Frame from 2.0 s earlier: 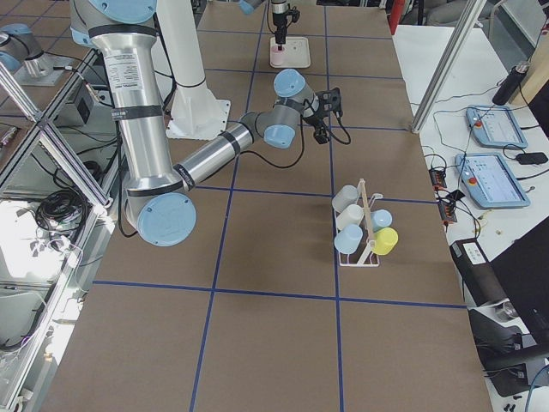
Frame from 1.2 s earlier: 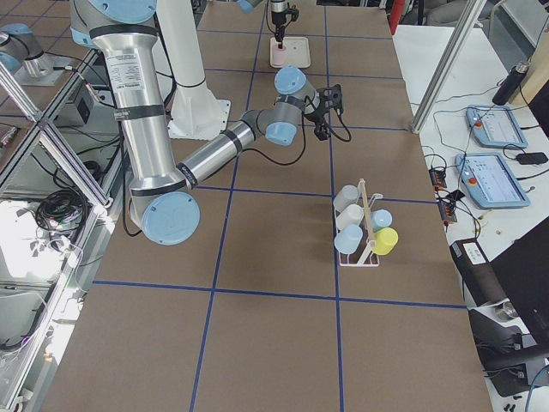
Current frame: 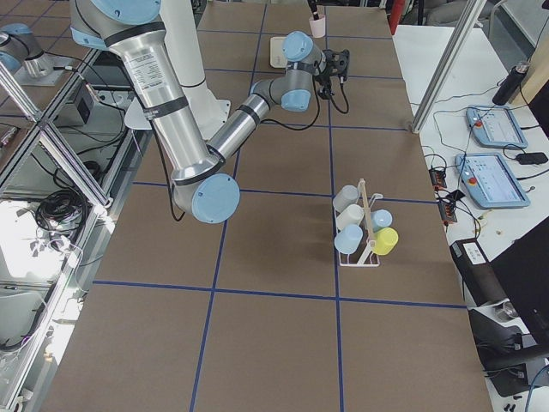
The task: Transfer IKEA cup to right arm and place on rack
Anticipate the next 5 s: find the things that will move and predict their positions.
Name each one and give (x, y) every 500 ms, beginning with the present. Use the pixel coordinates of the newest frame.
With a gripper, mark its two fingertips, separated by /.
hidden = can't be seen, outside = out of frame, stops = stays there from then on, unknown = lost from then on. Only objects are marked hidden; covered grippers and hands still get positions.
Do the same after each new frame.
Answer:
pink cup: (317, 27) (328, 25) (338, 23) (341, 22) (340, 22) (336, 29) (332, 37) (328, 41) (326, 42) stops
robot's left gripper: (318, 18)/(318, 18) (329, 16)/(330, 16) (335, 23)/(336, 23) (335, 26)/(336, 26) (333, 26)/(334, 26) (328, 32)/(328, 32) (322, 40)/(322, 40) (318, 44)/(318, 44) (313, 46)/(314, 46) stops
robot's right gripper: (335, 69)/(332, 93) (334, 50)/(330, 75) (332, 35)/(328, 60) (333, 20)/(328, 46) (332, 24)/(328, 49) (333, 29)/(328, 54) stops

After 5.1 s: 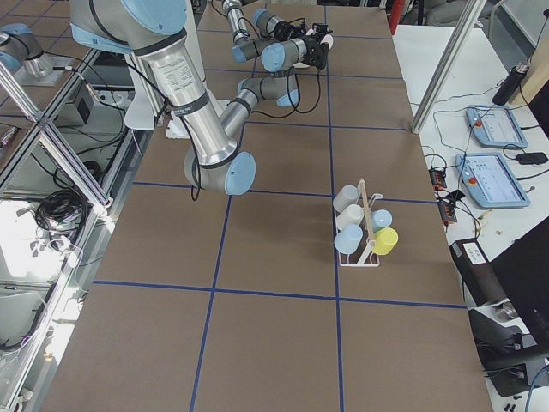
pink cup: (323, 43) (337, 44) (350, 45) (370, 66) (384, 96) (392, 123) (390, 144) (389, 166) (387, 180) (385, 185) (382, 189)
robot's left gripper: (312, 47)/(313, 45) (306, 52)/(315, 34) (305, 53)/(316, 31) (307, 52)/(316, 31) (313, 44)/(320, 28) (309, 40)/(315, 29) (305, 36)/(308, 31) stops
robot's right gripper: (331, 31)/(327, 50) (332, 32)/(329, 49) (349, 30)/(346, 48) (376, 53)/(373, 72) (389, 91)/(387, 109) (402, 125)/(403, 140) (407, 162)/(408, 175) (407, 172)/(407, 185) (401, 174)/(400, 186) (398, 179)/(397, 192) (396, 185)/(395, 197)

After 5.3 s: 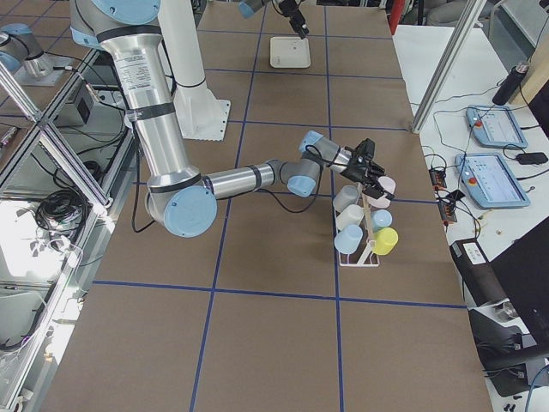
robot's left gripper: (305, 37)/(308, 33) (305, 37)/(308, 32) (305, 36)/(308, 32) (308, 30)/(310, 27) (317, 12)/(316, 14) outside/(317, 2) outside outside outside outside outside
robot's right gripper: (393, 185)/(393, 198) (388, 185)/(388, 198) (383, 179)/(383, 197) (395, 174)/(397, 195) (407, 177)/(414, 200) (368, 216)/(378, 243) (349, 235)/(359, 262) (335, 255)/(343, 283) (323, 250)/(327, 278) (313, 226)/(314, 253) (308, 229)/(309, 256)

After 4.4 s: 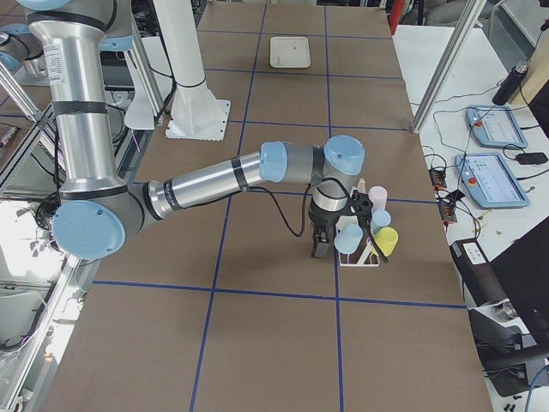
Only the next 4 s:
robot's right gripper: (314, 230)/(315, 257) (310, 226)/(310, 254) (303, 240)/(306, 268) (296, 249)/(298, 279) (302, 259)/(304, 289) (307, 262)/(308, 292) stops

